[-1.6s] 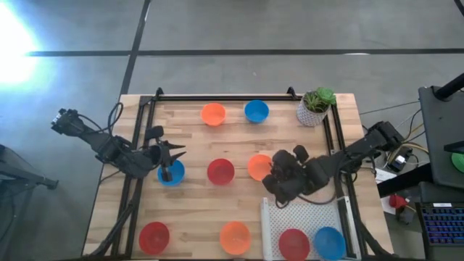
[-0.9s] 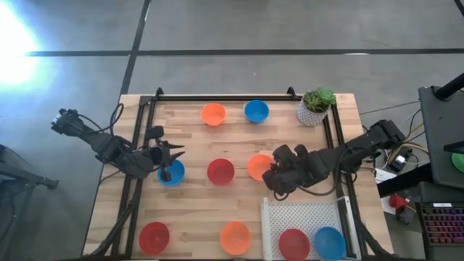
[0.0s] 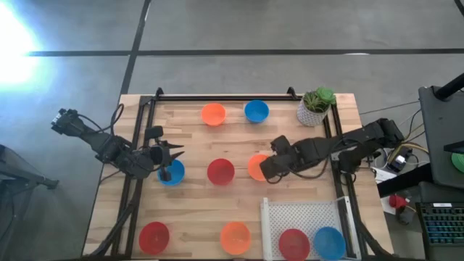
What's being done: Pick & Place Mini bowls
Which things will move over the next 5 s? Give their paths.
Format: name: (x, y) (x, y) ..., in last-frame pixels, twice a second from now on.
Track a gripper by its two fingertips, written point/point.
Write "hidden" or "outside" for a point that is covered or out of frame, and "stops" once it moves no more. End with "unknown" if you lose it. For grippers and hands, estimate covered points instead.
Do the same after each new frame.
orange mini bowl: (260, 167) (261, 167) (261, 167) (261, 167) (260, 167) (260, 167) (261, 168) (261, 169) (261, 168) (271, 170) (291, 193)
robot's right gripper: (272, 160)/(278, 157) (274, 150)/(280, 148) (274, 157)/(280, 154) (269, 161)/(274, 159) (271, 164)/(275, 162) (269, 164)/(273, 162) (271, 164)/(274, 162) (269, 162)/(269, 162) (266, 158)/(266, 158) (280, 160)/(280, 160) (300, 183)/(300, 183)

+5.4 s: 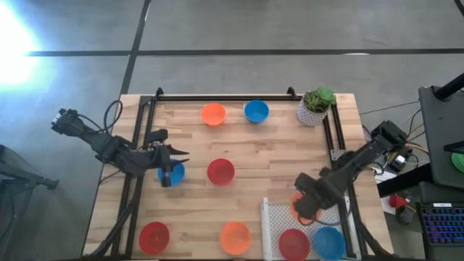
robot's left gripper: (189, 154)/(189, 159) (195, 156)/(196, 161) (200, 159)/(200, 164) (200, 159)/(200, 164) (198, 157)/(199, 162) (192, 155)/(193, 160) (185, 153)/(187, 157) (183, 161)/(185, 164) (181, 171)/(183, 174) (182, 176)/(184, 179) (183, 176)/(184, 179)
robot's right gripper: (314, 195)/(314, 195) (314, 203)/(314, 203) (313, 204)/(313, 204) (311, 207)/(313, 203) (300, 211)/(301, 207) (287, 186)/(288, 184) (283, 164)/(284, 162) (281, 152)/(282, 151) (283, 150)/(284, 149) stops

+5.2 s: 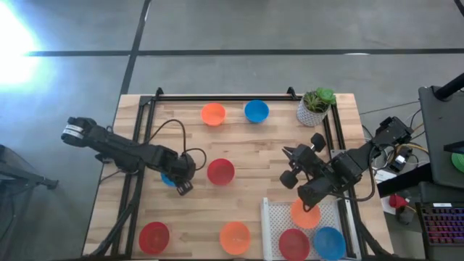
blue mini bowl: (173, 173) (173, 172) (175, 170) (186, 155) (212, 143) (233, 147) (244, 158) (250, 164) stops
robot's left gripper: (183, 177)/(185, 180) (183, 178)/(184, 181) (185, 179)/(185, 179) (188, 167)/(188, 167) (212, 152)/(212, 152) (240, 170)/(240, 170) (243, 176)/(243, 176) (244, 176)/(244, 176) (244, 176)/(244, 177) (245, 175)/(244, 178) (244, 167)/(243, 170)

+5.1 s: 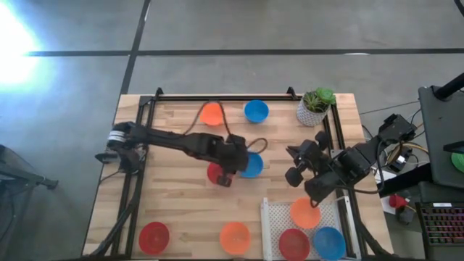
blue mini bowl: (249, 165) (249, 165) (249, 165) (249, 165) (249, 165) (249, 166) (248, 167) (248, 167) (254, 170) (274, 186) (294, 204)
robot's left gripper: (241, 163)/(240, 166) (218, 149)/(218, 153) (203, 148)/(203, 152) stops
robot's right gripper: (287, 149)/(288, 148) (282, 160)/(283, 159) (273, 158)/(274, 157) (268, 157)/(273, 153) (266, 155)/(271, 151) (260, 163)/(264, 160) (256, 164)/(261, 160) (257, 162)/(257, 162) (260, 156)/(260, 156) (277, 163)/(277, 163) (296, 192)/(296, 192)

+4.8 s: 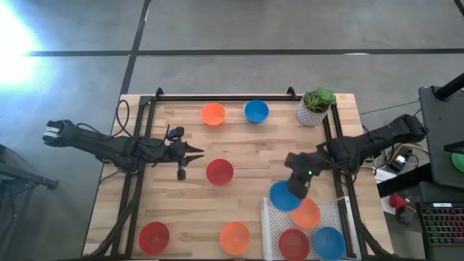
blue mini bowl: (286, 196) (307, 217) (328, 231) (331, 235) (330, 236) stops
robot's right gripper: (287, 184)/(287, 184) (310, 205)/(310, 205) (333, 218)/(333, 218) (338, 222)/(338, 222) (335, 224)/(335, 224) (334, 226)/(336, 223) (335, 226)/(337, 223) (333, 223)/(334, 221) (329, 219)/(330, 218) (330, 219)/(331, 217) (332, 224)/(333, 223)

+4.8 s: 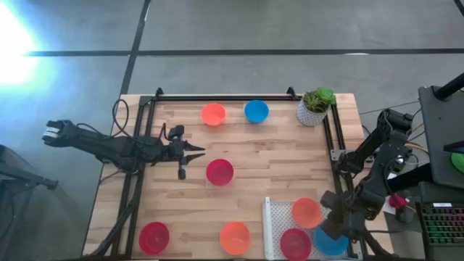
red mini bowl: (220, 172) (220, 172) (220, 172) (220, 172) (220, 172) (220, 172) (220, 172) (220, 172) (230, 172) (240, 172) (246, 172)
robot's left gripper: (205, 150)/(205, 153) (205, 150)/(205, 153) (205, 149)/(205, 153) (204, 149)/(205, 153) (202, 149)/(202, 153) (204, 152)/(204, 156) (202, 163)/(201, 166) (200, 173)/(200, 176) (213, 174)/(213, 177) (233, 173)/(233, 177) (235, 171)/(235, 174)
robot's right gripper: (331, 222)/(332, 221) (331, 226)/(332, 224) (332, 227)/(333, 226) (311, 207)/(311, 205) (293, 180)/(294, 178) (286, 158)/(287, 156) (282, 160)/(284, 159) (281, 161)/(283, 160) stops

